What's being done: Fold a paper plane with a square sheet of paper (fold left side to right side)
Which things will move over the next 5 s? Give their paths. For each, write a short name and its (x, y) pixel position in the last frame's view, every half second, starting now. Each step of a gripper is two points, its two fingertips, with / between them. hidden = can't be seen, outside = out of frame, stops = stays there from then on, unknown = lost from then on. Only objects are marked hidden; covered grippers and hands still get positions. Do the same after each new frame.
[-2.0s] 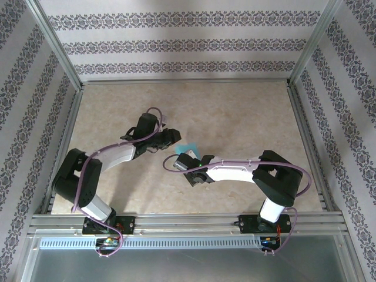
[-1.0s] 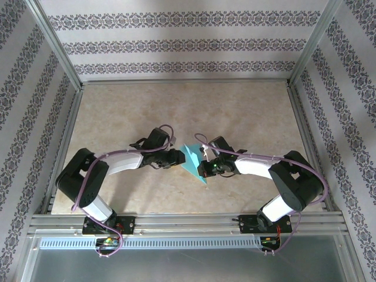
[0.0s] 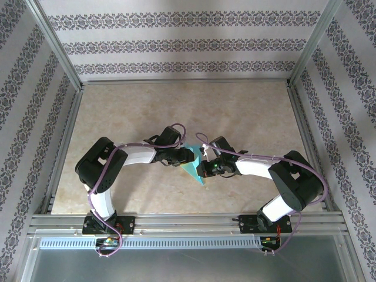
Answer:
robot's right gripper: (197, 172)/(198, 172) (197, 172)/(198, 172) (197, 173)/(198, 173) (197, 173)/(199, 172) (196, 167)/(201, 167) (198, 166)/(203, 166) (200, 167)/(201, 167) stops

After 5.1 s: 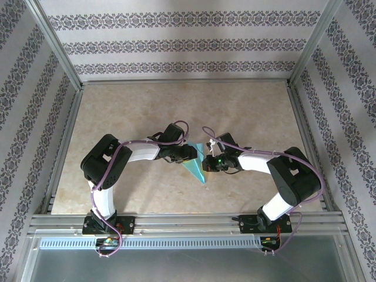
robot's right gripper: (202, 168)/(203, 168) (201, 167)/(201, 167) (200, 167)/(201, 167) (200, 167)/(200, 167) (199, 167)/(200, 167) (202, 156)/(202, 156) (195, 174)/(195, 174) (196, 179)/(196, 179) (197, 180)/(197, 180) stops

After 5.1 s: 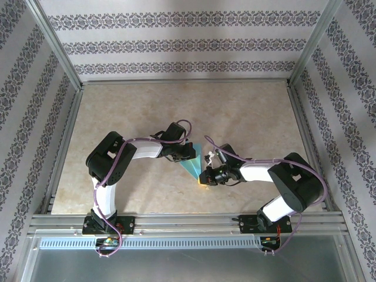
robot's left gripper: (195, 157)/(195, 157) (195, 157)/(195, 157) (195, 157)/(195, 157) (195, 157)/(195, 157) (192, 159)/(192, 159) (196, 161)/(196, 161) (195, 163)/(195, 163) (192, 158)/(192, 158) (182, 147)/(182, 147) (174, 141)/(175, 141) (177, 142)/(177, 142)
robot's right gripper: (199, 183)/(199, 183) (199, 179)/(199, 179) (198, 173)/(198, 173) stops

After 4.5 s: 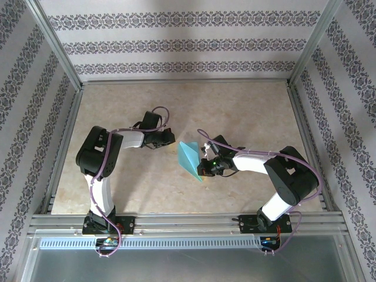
robot's left gripper: (174, 140)/(174, 140) (177, 142)/(178, 142) (189, 151)/(190, 151) stops
robot's right gripper: (199, 174)/(199, 174) (199, 174)/(199, 174) (199, 174)/(199, 174) (199, 174)/(199, 174) (195, 167)/(195, 167) (192, 165)/(193, 165) (194, 167)/(194, 167) (197, 170)/(197, 170) (200, 171)/(200, 171) (200, 176)/(200, 176) (201, 177)/(202, 177)

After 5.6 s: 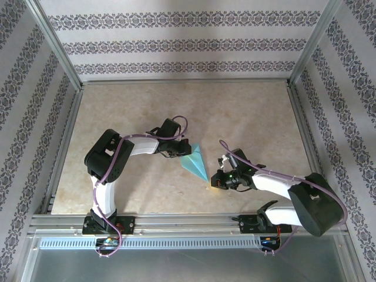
light blue folded paper: (193, 160) (193, 160) (193, 160) (192, 155) (189, 146) (183, 140) (184, 137) (185, 135) (187, 135) (191, 135) (194, 140)
robot's left gripper: (190, 153)/(191, 153) (189, 144)/(192, 144) (173, 144)/(178, 143) (169, 144)/(173, 143) (172, 134)/(178, 131) (182, 131)/(184, 130) (182, 128)/(182, 128) (184, 126)/(184, 126) (187, 127)/(187, 127) (181, 128)/(184, 127) (149, 128)/(155, 126)
robot's right gripper: (210, 185)/(211, 185) (209, 166)/(215, 167) (200, 159)/(205, 160) (199, 155)/(199, 155) (196, 139)/(196, 139) (191, 137)/(191, 137) (197, 133)/(201, 134) (192, 144)/(198, 147) (191, 140)/(193, 142) (194, 140)/(194, 140) (196, 146)/(196, 146)

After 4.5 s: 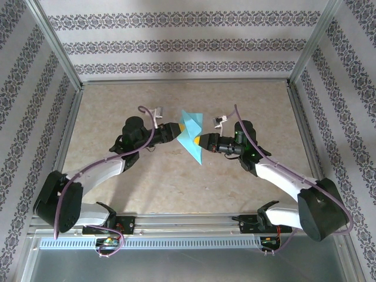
light blue folded paper: (191, 135) (194, 140) (195, 148) (196, 155) (197, 159) (197, 159) (196, 158) (193, 157) (190, 155) (186, 154) (186, 155)
robot's left gripper: (181, 128)/(184, 127) (148, 128)/(155, 126) (137, 132)/(145, 130) (143, 136)/(152, 134) (159, 144)/(166, 141) (178, 154)/(186, 150) (185, 150)/(186, 150) (179, 142)/(180, 142) (173, 142)/(173, 142) (176, 143)/(176, 143) (175, 144)/(175, 144)
robot's right gripper: (194, 140)/(194, 140) (196, 146)/(197, 146) (202, 155)/(203, 154) (193, 170)/(200, 159) (201, 154)/(216, 148) (214, 143)/(231, 147) (223, 141)/(236, 148) (216, 144)/(227, 150) (205, 147)/(213, 150) (194, 153)/(199, 153) (191, 149)/(194, 148)

